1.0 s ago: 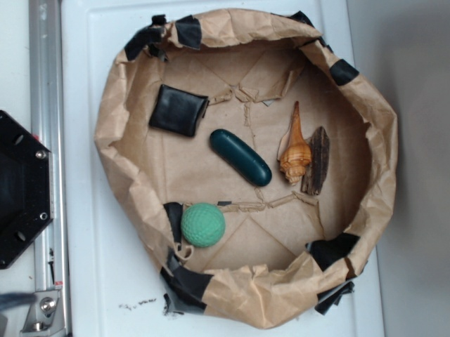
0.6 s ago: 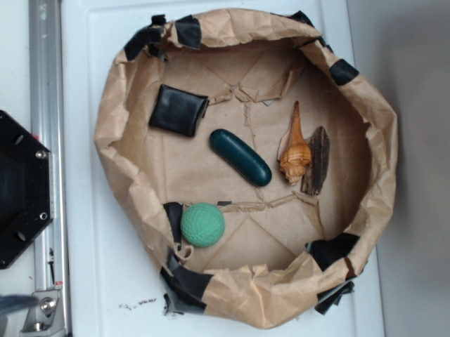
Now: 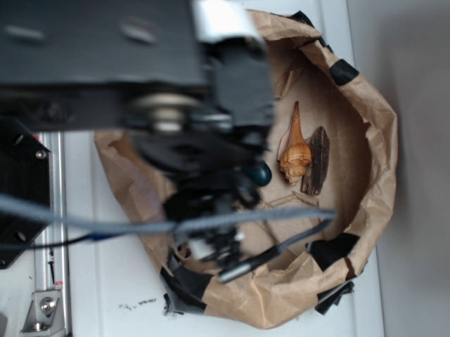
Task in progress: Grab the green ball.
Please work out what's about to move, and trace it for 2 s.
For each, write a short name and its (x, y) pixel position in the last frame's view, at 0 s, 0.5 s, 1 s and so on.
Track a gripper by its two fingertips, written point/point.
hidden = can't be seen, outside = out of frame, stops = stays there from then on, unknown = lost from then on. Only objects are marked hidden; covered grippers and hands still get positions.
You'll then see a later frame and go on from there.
black robot gripper: (167, 165)/(236, 172) (170, 194)/(234, 207) (180, 222)/(226, 227) (178, 170)/(227, 178) (176, 119)/(228, 129)

